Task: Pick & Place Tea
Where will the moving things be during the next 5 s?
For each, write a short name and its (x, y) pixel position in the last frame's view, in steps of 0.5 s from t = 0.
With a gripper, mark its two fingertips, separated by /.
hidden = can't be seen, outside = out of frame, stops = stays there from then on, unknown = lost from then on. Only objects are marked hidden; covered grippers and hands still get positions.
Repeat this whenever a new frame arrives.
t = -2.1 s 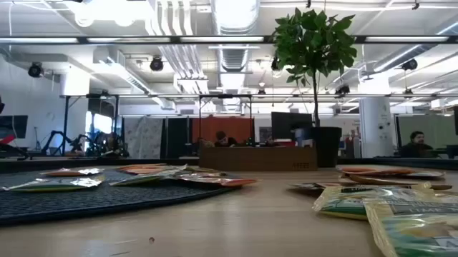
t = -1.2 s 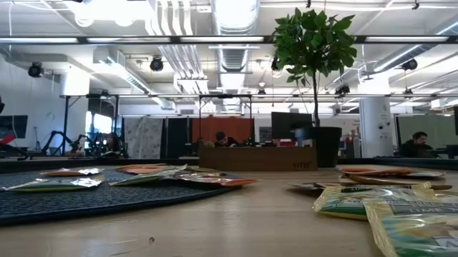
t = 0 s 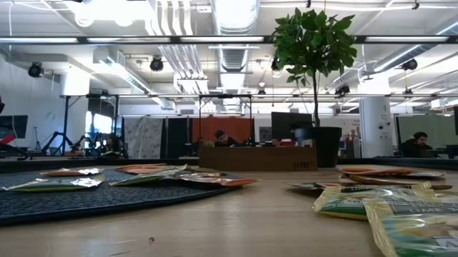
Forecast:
robot's left gripper: outside outside outside outside outside outside outside outside (148, 77)/(154, 69) (124, 142)/(137, 136) (124, 165)/(136, 158)
robot's right gripper: outside outside outside outside outside outside outside (302, 23)/(307, 36) (294, 32)/(299, 46) (300, 44)/(307, 58) (287, 45)/(295, 62)

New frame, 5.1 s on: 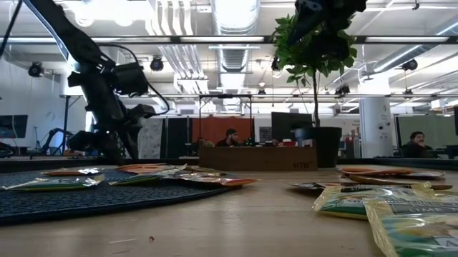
orange and white Tazo tea bag: (141, 167) (141, 167) (143, 166) (143, 166) (145, 158) (145, 161) (144, 167) (147, 167) (159, 167) (166, 168) (174, 168)
orange tea bag: (71, 172) (71, 172) (71, 172) (71, 172) (71, 172) (71, 172) (71, 172) (76, 172) (86, 172) (91, 172) (99, 172)
blue woven placemat: (93, 190) (93, 190) (93, 190) (93, 190) (93, 190) (93, 190) (93, 190) (95, 191) (101, 193) (104, 194) (108, 195)
red and yellow tea packet: (218, 181) (218, 181) (218, 181) (218, 181) (218, 181) (218, 181) (218, 181) (220, 181) (224, 184) (227, 186) (229, 187)
robot's left gripper: (125, 168)/(137, 162) (135, 171)/(146, 165) (142, 173)/(145, 172) (145, 166)/(145, 166) (143, 154)/(143, 154) (133, 151)/(133, 151) (117, 161)/(123, 157) (122, 169)/(131, 162) (142, 169)/(150, 162) (151, 163)/(158, 155) (146, 179)/(154, 173)
robot's right gripper: (287, 47)/(295, 63) (275, 45)/(283, 63) (261, 53)/(271, 71) (220, 62)/(231, 81) (158, 93)/(174, 114) (159, 119)/(176, 134) (155, 111)/(171, 127) (148, 82)/(162, 102) (176, 121)/(192, 135) (191, 144)/(208, 155) (187, 143)/(203, 154)

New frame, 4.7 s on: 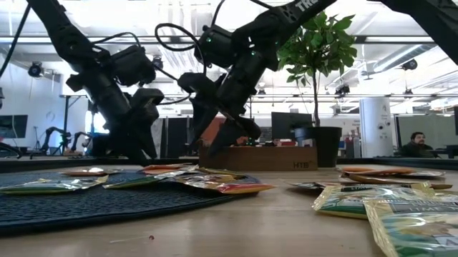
orange and white Tazo tea bag: (167, 168) (179, 168) (183, 168) (183, 168) (183, 168) (185, 168) (189, 168) (194, 168) (195, 168) stops
orange tea bag: (91, 172) (104, 172) (108, 172) (108, 172) (108, 172) (106, 172) (109, 173) (115, 172) stops
wooden tea box: (258, 158) (259, 158) (268, 159) (267, 159) (267, 159) (267, 159) (265, 159) (257, 159) stops
blue woven placemat: (104, 194) (110, 196) (113, 198) (113, 198) (114, 198) (116, 201) (119, 203) stops
red and yellow tea packet: (227, 186) (231, 188) (235, 190) (235, 190) (235, 191) (234, 196) (232, 199) (234, 198) (231, 201) (227, 204) (218, 204)
green and yellow tea packet: (52, 186) (54, 186) (54, 187) (54, 187) (51, 187) (42, 189) (39, 190) (43, 189) (38, 190) (34, 191) (31, 191)
green and yellow tea packet: (147, 179) (152, 181) (152, 181) (152, 181) (150, 182) (143, 184) (140, 185) (146, 184) (140, 185) (135, 186) (131, 186)
robot's left gripper: (147, 167)/(154, 160) (157, 177)/(164, 170) (156, 185)/(164, 178) (156, 185)/(163, 178) (157, 184)/(164, 177) (161, 181)/(167, 174) (169, 175)/(175, 167) (174, 173)/(180, 165) (178, 173)/(184, 165) stops
robot's right gripper: (190, 143)/(207, 154) (190, 149)/(207, 160) (193, 135)/(209, 145) (225, 117)/(240, 127) (245, 169)/(263, 172) (216, 151)/(234, 160) (208, 153)/(227, 165) (210, 146)/(228, 157) (220, 162)/(243, 173) (206, 153)/(227, 164) (201, 162)/(217, 172)

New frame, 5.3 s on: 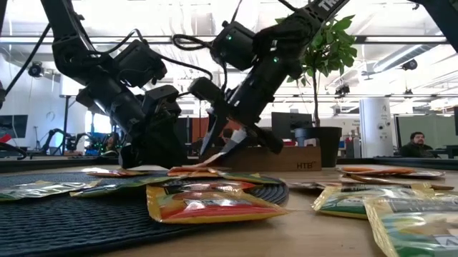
orange and white Tazo tea bag: (198, 164) (196, 161) (213, 138) (238, 84) (251, 61) (256, 57) (262, 61) (260, 84) (227, 82) (217, 82) (212, 72)
robot's left gripper: (180, 172)/(185, 164) (184, 169)/(189, 161) (191, 118)/(195, 105) (199, 77)/(202, 64) (224, 50)/(225, 35) (225, 85)/(227, 72) (233, 57)/(233, 45) (224, 66)/(228, 61) (208, 59)/(215, 58) (205, 67)/(212, 68) (200, 59)/(211, 60)
robot's right gripper: (202, 154)/(214, 162) (201, 151)/(205, 154) (223, 124)/(223, 124) (254, 65)/(254, 65) (268, 50)/(268, 50) (270, 34)/(270, 34) (279, 68)/(279, 68) (264, 75)/(264, 75) (233, 77)/(233, 77) (225, 75)/(225, 75) (222, 68)/(222, 68)

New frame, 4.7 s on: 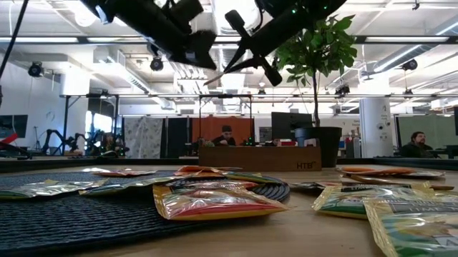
orange and white Tazo tea bag: (215, 79) (210, 68) (210, 67) (211, 67) (212, 68) (223, 73) (242, 73) (249, 58) (253, 54) (249, 55) (234, 96)
robot's left gripper: (206, 65)/(215, 66) (199, 61)/(209, 64) (201, 65)/(210, 71) (202, 70)/(208, 74) (209, 72)/(209, 72) (209, 83)/(209, 83) (240, 78)/(240, 78) (245, 57)/(246, 57) (249, 57)/(249, 56) (213, 88)/(217, 85) (171, 101)/(176, 98)
robot's right gripper: (224, 72)/(224, 72) (219, 63)/(219, 63) (218, 63)/(218, 63) (218, 63)/(218, 63) (218, 62)/(218, 62) (227, 51)/(235, 63) (272, 58)/(273, 62) (262, 46)/(260, 52) (259, 50)/(258, 54) (253, 59)/(253, 59) (236, 100)/(236, 100)

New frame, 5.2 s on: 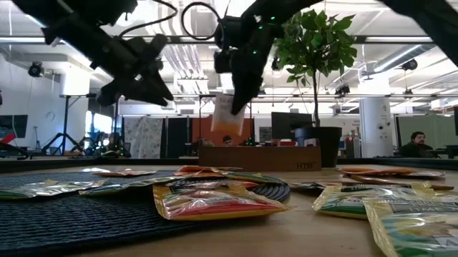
orange and white Tazo tea bag: (228, 114) (228, 125) (227, 136) (227, 143) (226, 146) stops
orange tea bag: (125, 173) (125, 173) (125, 173) (125, 173) (125, 173) (125, 173) (125, 173) (125, 173) (139, 170) (151, 169) (162, 169)
blue woven placemat: (121, 206) (121, 206) (121, 206) (121, 206) (121, 206) (121, 206) (121, 206) (121, 206) (131, 208) (141, 210) (150, 213)
red and yellow tea packet: (220, 202) (220, 202) (220, 202) (220, 202) (220, 202) (220, 202) (220, 202) (220, 202) (226, 208) (236, 213) (247, 218)
green and yellow tea packet: (37, 189) (37, 189) (37, 189) (37, 189) (37, 189) (37, 189) (37, 189) (37, 189) (44, 190) (52, 190) (59, 190)
green and yellow tea packet: (136, 185) (136, 185) (136, 185) (136, 185) (136, 185) (136, 185) (136, 185) (136, 185) (142, 186) (150, 187) (159, 187)
robot's left gripper: (167, 103)/(172, 98) (161, 102)/(166, 97) (161, 102)/(165, 98) (160, 103)/(165, 98) (160, 103)/(165, 98) (159, 106)/(164, 102) (124, 138)/(127, 133) (109, 154)/(114, 147) (112, 178)/(117, 172) (128, 193)/(134, 187) (136, 191)/(143, 185)
robot's right gripper: (233, 114)/(233, 114) (229, 127)/(229, 127) (230, 135)/(230, 135) (229, 144)/(229, 144) (229, 142)/(230, 143) (222, 113)/(224, 114) (239, 105)/(239, 112) (175, 107)/(183, 118) (169, 128)/(179, 139) (183, 148)/(196, 159) (187, 159)/(200, 170)

